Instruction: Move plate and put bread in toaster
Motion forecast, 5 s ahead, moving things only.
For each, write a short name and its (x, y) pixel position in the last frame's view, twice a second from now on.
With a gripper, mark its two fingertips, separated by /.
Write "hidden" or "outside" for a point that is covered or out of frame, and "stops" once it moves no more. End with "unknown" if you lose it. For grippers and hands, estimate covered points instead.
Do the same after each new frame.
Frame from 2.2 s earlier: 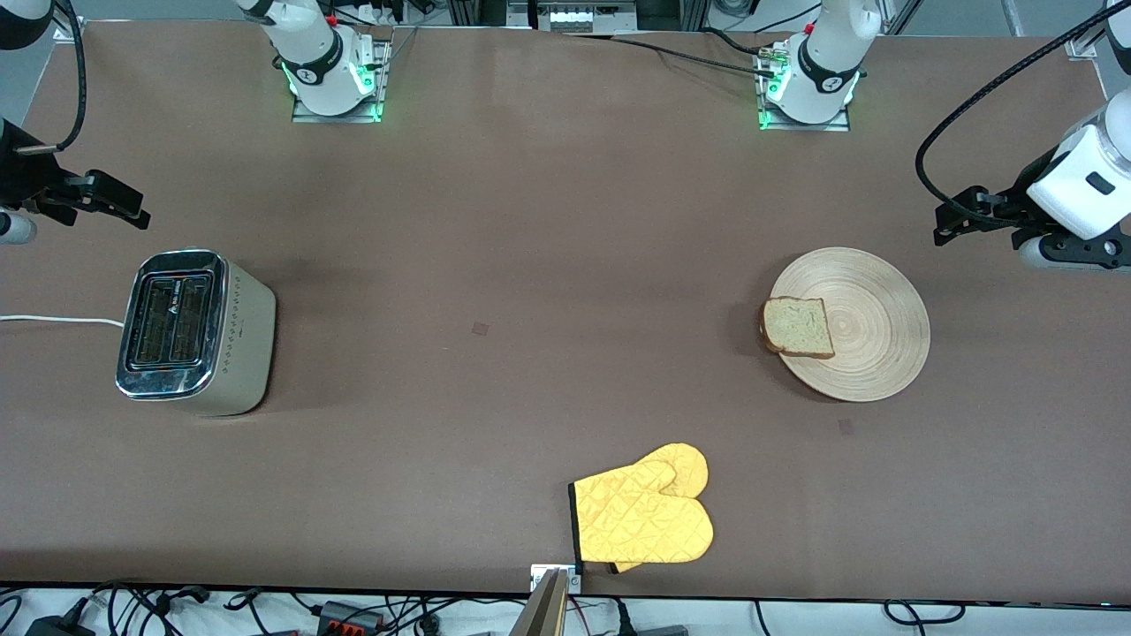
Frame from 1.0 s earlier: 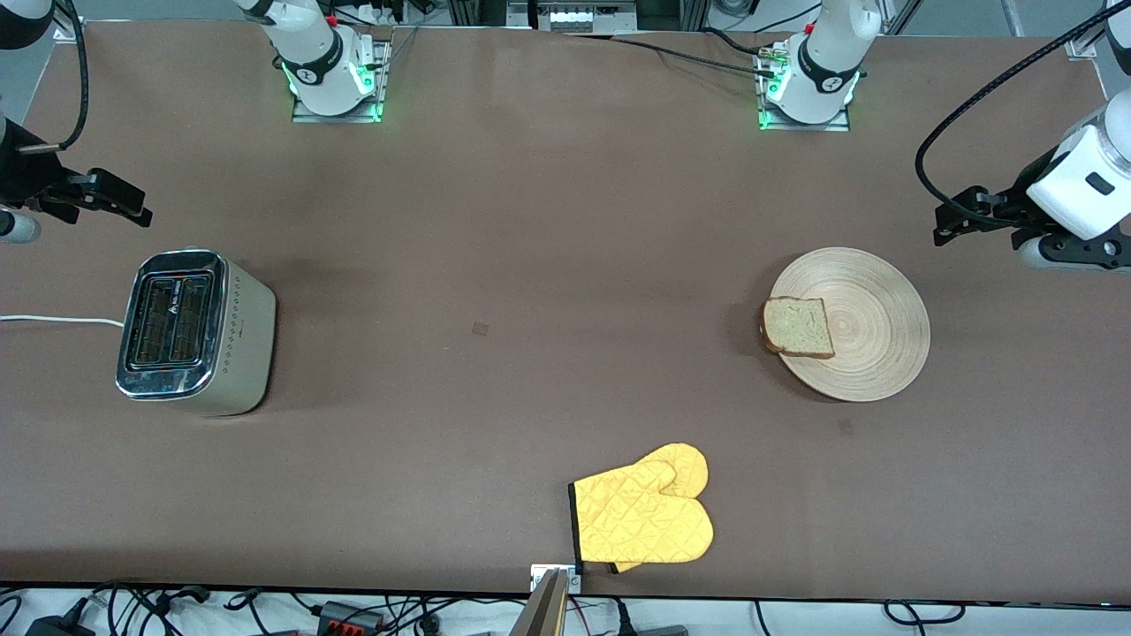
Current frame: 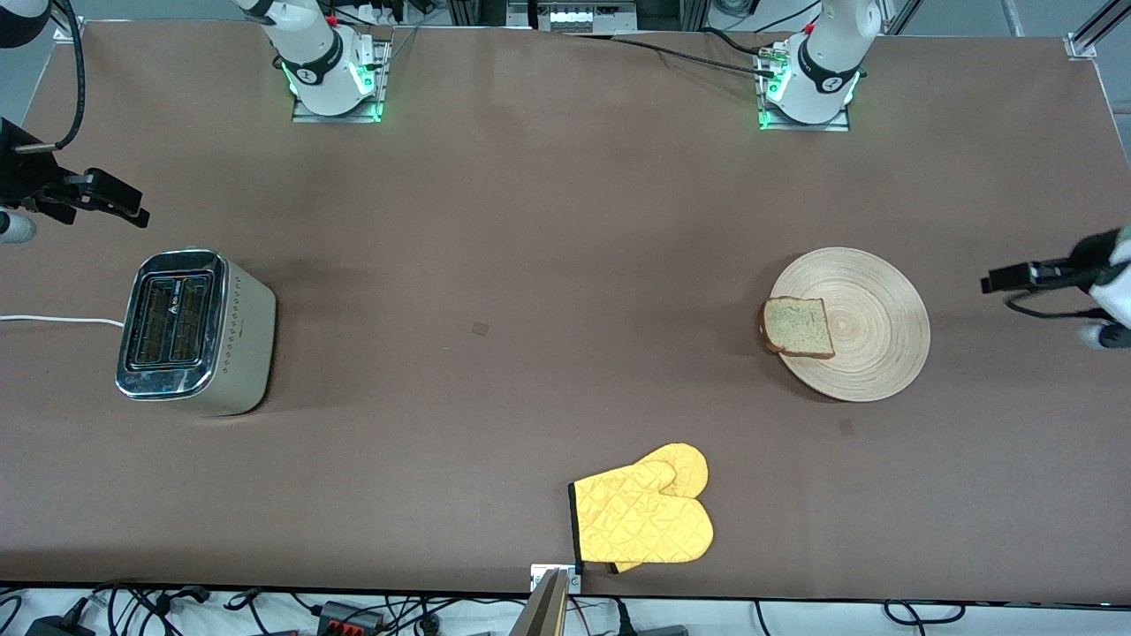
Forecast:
round wooden plate: (850, 323) (850, 323) (850, 323) (850, 323) (850, 323) (849, 324) (827, 320) (735, 312) (613, 323) (589, 323) (586, 323)
slice of bread: (797, 327) (797, 327) (797, 327) (797, 327) (797, 327) (795, 327) (772, 320) (680, 301) (558, 317) (537, 320) (535, 320)
robot's left gripper: (984, 285)/(1046, 282) (1011, 306)/(1050, 302) (979, 321)/(1000, 323) (951, 323)/(957, 331) (916, 320)/(919, 327) (907, 324)/(907, 325) (895, 329)/(895, 330) (784, 331)/(784, 333) (666, 337)/(667, 338) (646, 335)/(648, 336) (641, 332)/(649, 339)
robot's right gripper: (76, 218)/(143, 221) (76, 218)/(143, 221) (77, 219)/(144, 222) (78, 220)/(144, 223) (92, 227)/(157, 230) (157, 247)/(219, 244) (220, 265)/(280, 255) (268, 285)/(327, 272) (312, 291)/(366, 278) (352, 297)/(403, 291) (388, 299)/(434, 298)

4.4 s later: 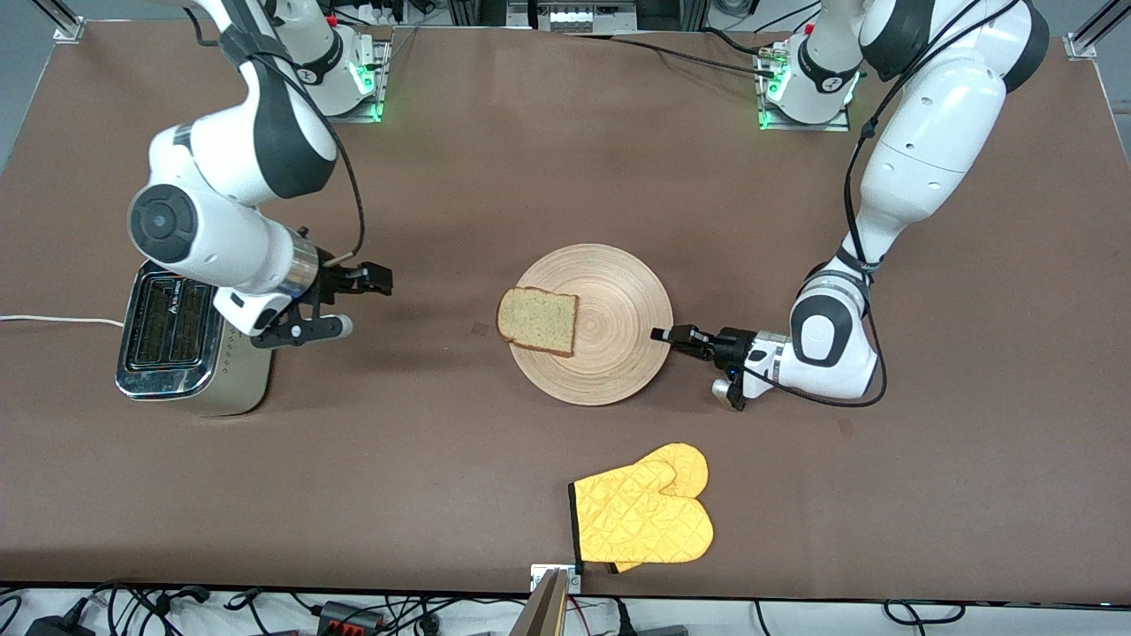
slice of bread: (537, 320) (535, 320) (533, 320) (532, 320) (532, 320) (532, 320) (532, 320) (533, 320) (507, 325) (460, 327) (347, 318)
robot's left gripper: (650, 335)/(652, 336) (640, 332)/(645, 336) (685, 325)/(702, 347) (781, 322)/(809, 358) (913, 304)/(958, 349) (974, 266)/(1037, 312) (937, 231)/(1011, 250) (994, 229)/(1072, 236) (974, 223)/(1053, 235) stops
robot's right gripper: (335, 298)/(387, 290) (379, 299)/(426, 296) (409, 305)/(448, 305) (450, 310)/(482, 313) (472, 311)/(501, 317) (482, 312)/(509, 318) (486, 311)/(510, 317) (500, 316)/(504, 316) (502, 322)/(506, 322) (428, 320)/(433, 320) (310, 307)/(316, 307)

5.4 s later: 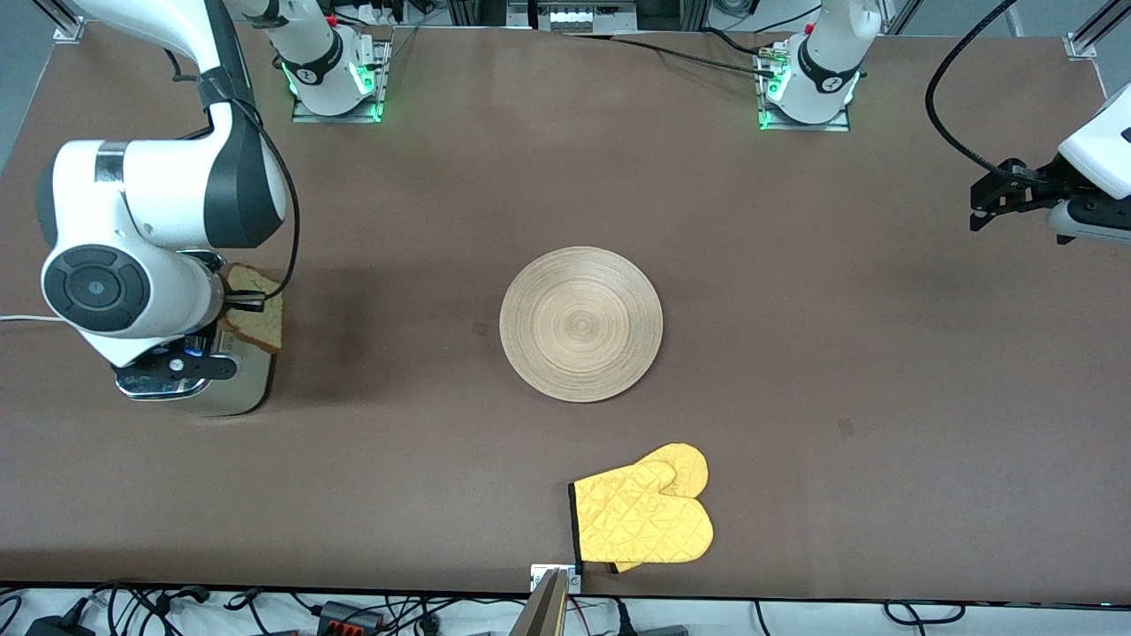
slice of bread: (253, 307) (166, 304) (164, 307) (170, 307) (162, 312) (169, 309) (176, 312) (181, 313) stops
robot's right gripper: (222, 297)/(229, 298) (125, 287)/(133, 288) (128, 292)/(135, 293) (135, 292)/(142, 293) (126, 300)/(133, 301) (137, 299)/(144, 300) (146, 305)/(153, 306) (150, 309)/(167, 311) (123, 309)/(189, 317) stops

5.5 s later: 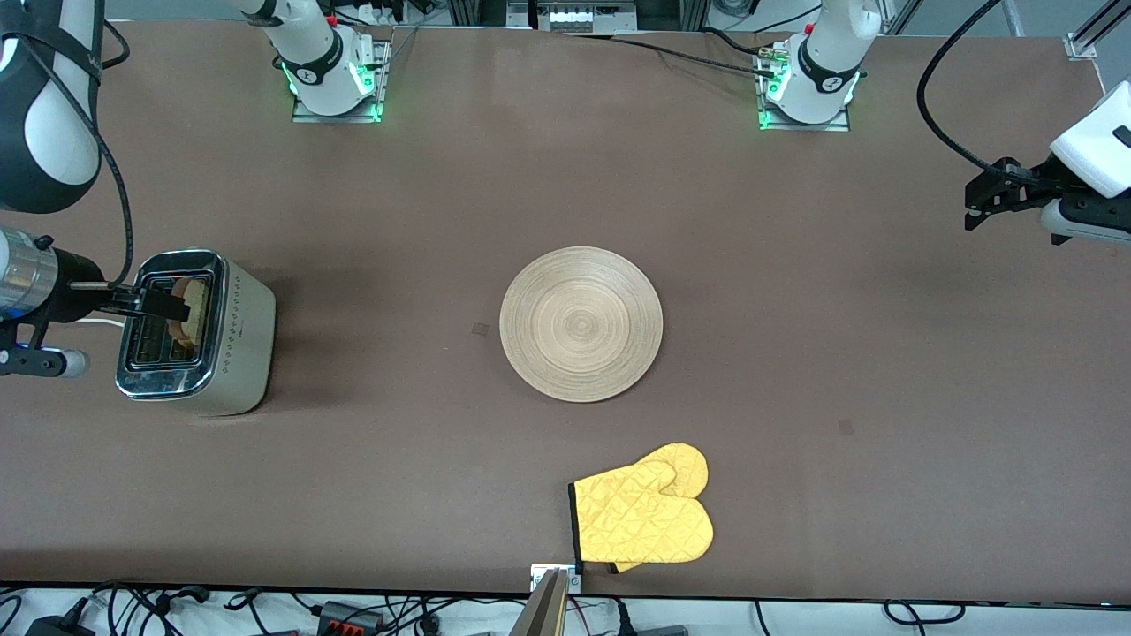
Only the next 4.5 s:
robot's right gripper: (119, 304)/(183, 313) (68, 310)/(132, 319) (46, 309)/(110, 317) (51, 301)/(120, 306) (64, 267)/(131, 272) (80, 234)/(145, 237) (76, 215)/(142, 218) stops

